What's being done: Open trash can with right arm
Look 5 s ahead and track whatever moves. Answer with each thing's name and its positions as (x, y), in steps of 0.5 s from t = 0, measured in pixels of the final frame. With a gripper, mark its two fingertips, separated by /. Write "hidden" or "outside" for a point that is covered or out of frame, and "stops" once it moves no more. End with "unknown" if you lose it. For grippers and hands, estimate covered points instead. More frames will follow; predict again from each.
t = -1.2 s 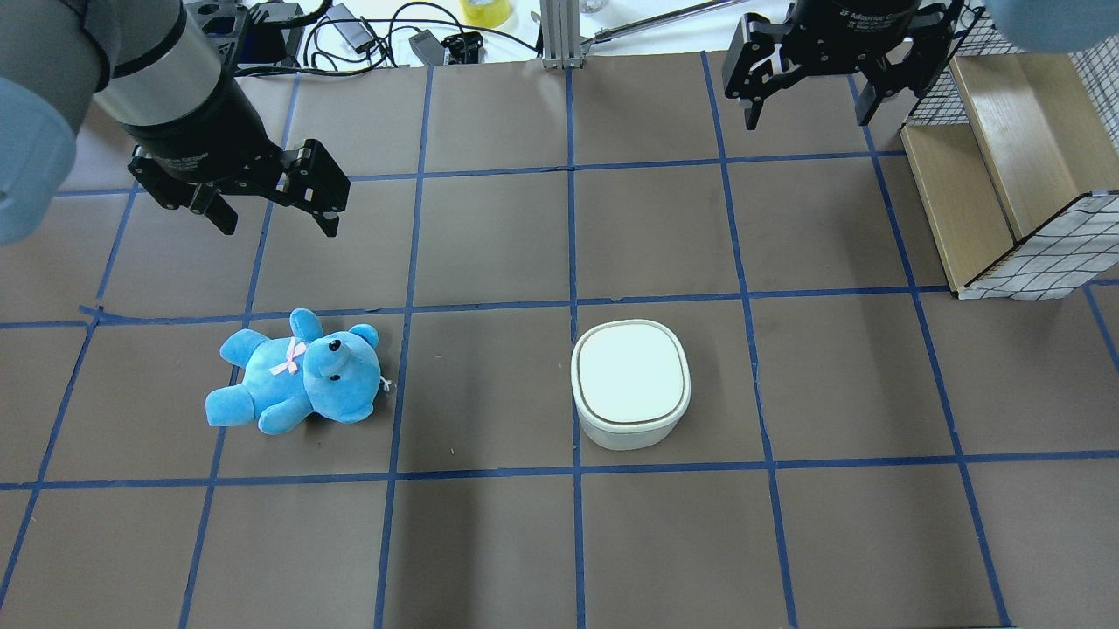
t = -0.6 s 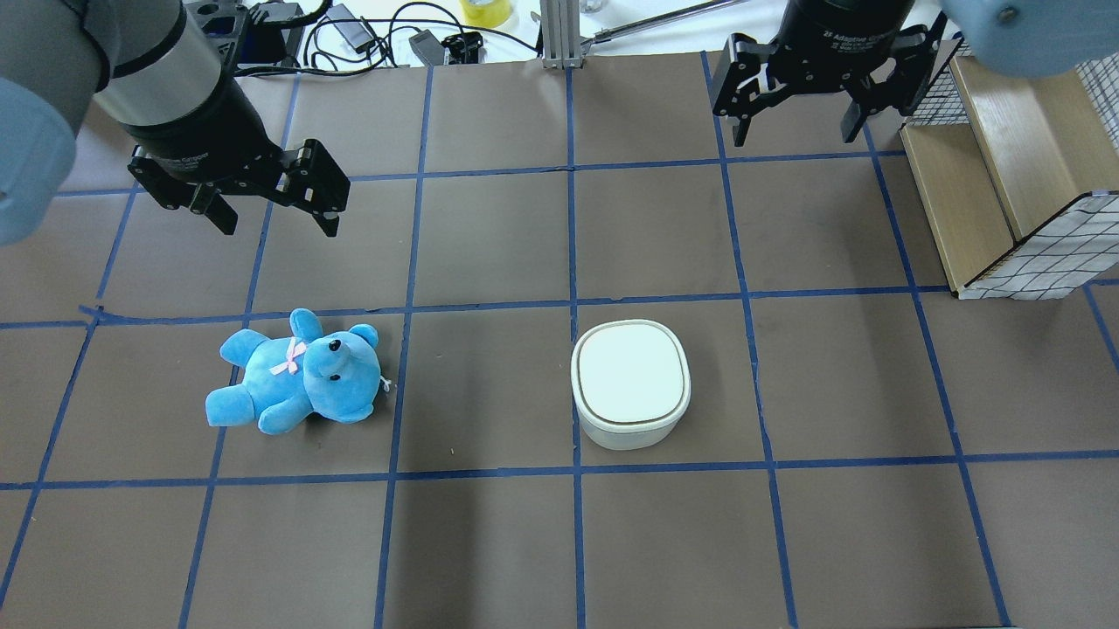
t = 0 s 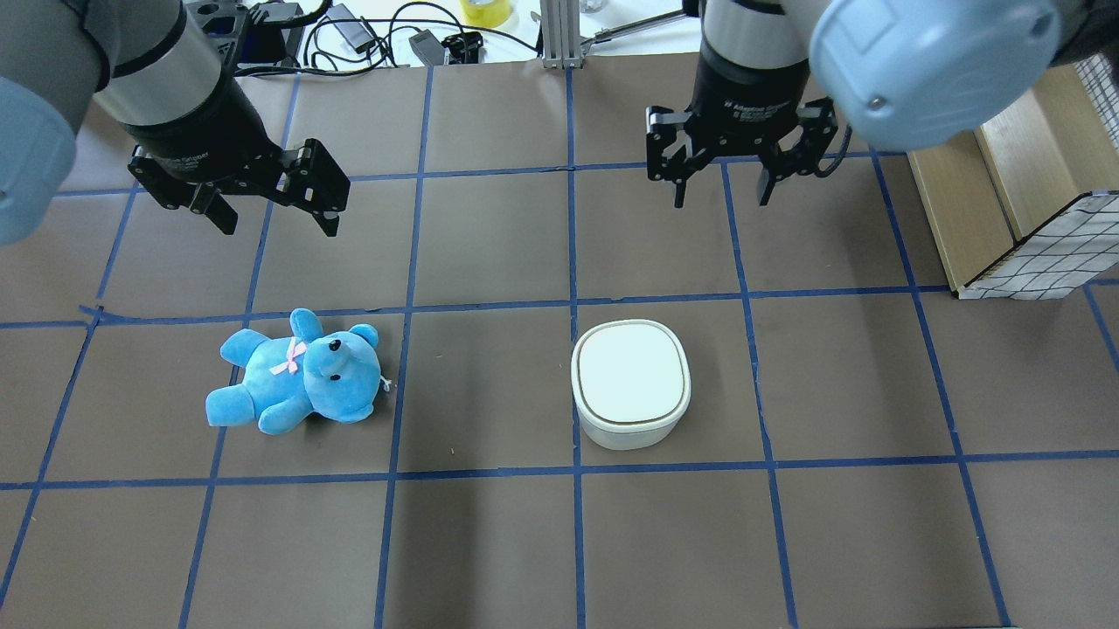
robot's right gripper: (676, 202)/(761, 200) (664, 298)/(668, 298) (660, 342)/(660, 342) (652, 360)/(652, 360) (649, 359)/(649, 359) (651, 369)/(651, 369) (655, 339)/(656, 339) (633, 274)/(708, 269) (676, 194)/(775, 190) (712, 174)/(812, 166) (713, 172)/(813, 164)

